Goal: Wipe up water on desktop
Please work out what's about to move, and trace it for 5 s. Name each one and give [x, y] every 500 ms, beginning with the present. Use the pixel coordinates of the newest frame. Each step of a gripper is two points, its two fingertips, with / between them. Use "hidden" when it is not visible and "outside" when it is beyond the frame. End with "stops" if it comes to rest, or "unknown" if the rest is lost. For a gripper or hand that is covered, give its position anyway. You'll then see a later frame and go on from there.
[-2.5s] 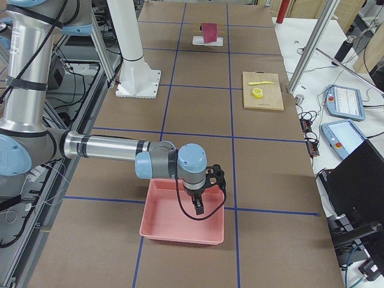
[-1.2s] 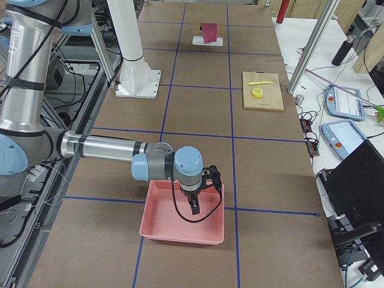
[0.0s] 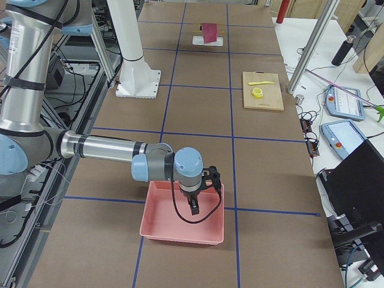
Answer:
robot's left gripper: outside/[209, 1] outside/[209, 1] outside/[210, 2] [211, 6]/[210, 9] [209, 16]/[209, 18] [210, 19]/[210, 22] [208, 24]/[209, 27] [207, 26]/[207, 29] [208, 25]/[208, 29] stops
robot's right gripper: [189, 188]/[193, 209] [188, 187]/[192, 208] [187, 186]/[191, 207] [185, 185]/[189, 206] [182, 182]/[187, 203] [184, 183]/[190, 204] [188, 187]/[195, 207] stops

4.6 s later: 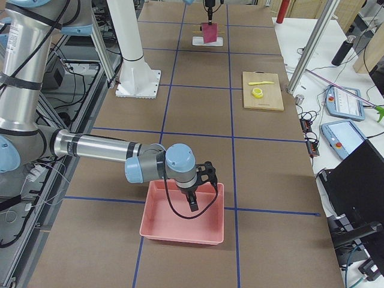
pink cloth: [209, 33] [211, 31] [212, 31] [214, 34] [215, 42] [214, 61] [216, 67] [217, 74] stops
robot's left gripper: [208, 27]/[208, 27] [209, 25]/[209, 25] [211, 22]/[211, 22] [216, 22]/[216, 22] [214, 37]/[214, 37] [214, 54]/[215, 54] [213, 60]/[213, 61] [216, 68]/[216, 68] [217, 70]/[217, 70] [219, 69]/[219, 69] [219, 67]/[219, 67]
robot's right gripper: [189, 186]/[194, 206] [188, 186]/[194, 206] [189, 183]/[194, 203] [193, 160]/[199, 179] [200, 122]/[206, 139] [200, 97]/[208, 112] [199, 82]/[208, 96] [198, 73]/[208, 86] [196, 70]/[207, 83] [197, 70]/[208, 83] [199, 71]/[210, 82]

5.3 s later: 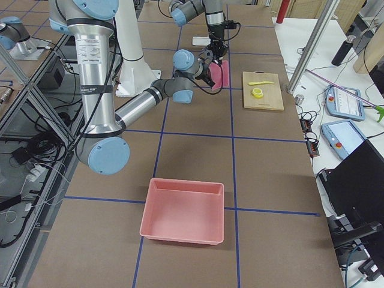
pink cloth: [219, 74] [218, 74] [216, 74] [215, 75] [216, 85] [217, 95] [212, 107] [207, 120] [202, 133] [197, 129] [193, 123]
robot's left gripper: [218, 66]/[219, 66] [216, 67]/[217, 67] [215, 66]/[216, 66] [216, 66]/[216, 66] [213, 64]/[218, 65] [213, 54]/[222, 54] [214, 46]/[222, 46] [214, 41]/[220, 42] [214, 27]/[218, 30] [216, 18]/[218, 22] [217, 12]/[218, 17]
robot's right gripper: [201, 72]/[212, 83] [203, 72]/[214, 83] [206, 74]/[212, 81] [209, 77]/[209, 77] [208, 78]/[209, 78] [208, 90]/[208, 91] [205, 121]/[205, 122] [200, 140]/[200, 141] [195, 130]/[195, 130] [189, 111]/[189, 112] [185, 97]/[184, 97]

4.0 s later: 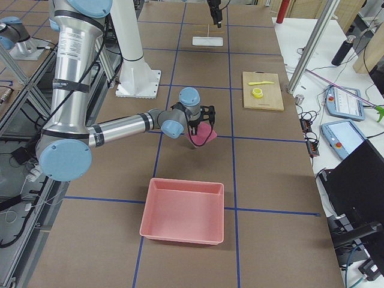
pink cloth: [202, 134] [197, 128] [192, 123] [188, 120] [184, 145] [184, 133] [184, 123] [183, 115] [184, 127] [185, 146] [185, 172]
robot's left gripper: [214, 26]/[218, 29] [216, 18]/[218, 22] [217, 12]/[218, 16] [216, 9]/[217, 14] [215, 9]/[216, 14] [214, 8]/[215, 13] [215, 2]/[214, 7] [212, 0]/[211, 6] stops
robot's right gripper: [195, 129]/[195, 129] [189, 109]/[189, 109] [184, 97]/[184, 98] [183, 118]/[183, 118] [179, 140]/[179, 140] [180, 125]/[180, 125] [176, 100]/[176, 101] [178, 103]/[178, 104] [176, 131]/[176, 131] [180, 140]/[180, 141] [182, 161]/[182, 161]

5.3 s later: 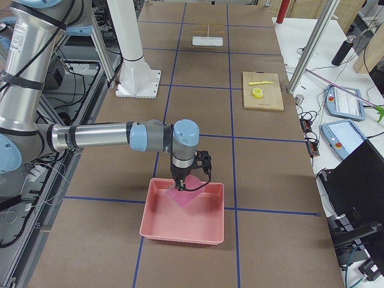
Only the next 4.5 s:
pink cloth: [185, 191] [179, 210] [176, 219] stops
robot's left gripper: [212, 2]/[211, 7] [213, 2]/[212, 7] [212, 3]/[211, 8] outside/[210, 3] outside outside outside/[206, 0] outside stops
robot's right gripper: [178, 187]/[178, 187] [173, 200]/[174, 205] [173, 192]/[175, 212] [177, 189]/[181, 210] [179, 187]/[183, 207] [180, 185]/[183, 205] [182, 184]/[186, 204] [183, 185]/[186, 206] [183, 188]/[186, 209] [185, 183]/[188, 204]

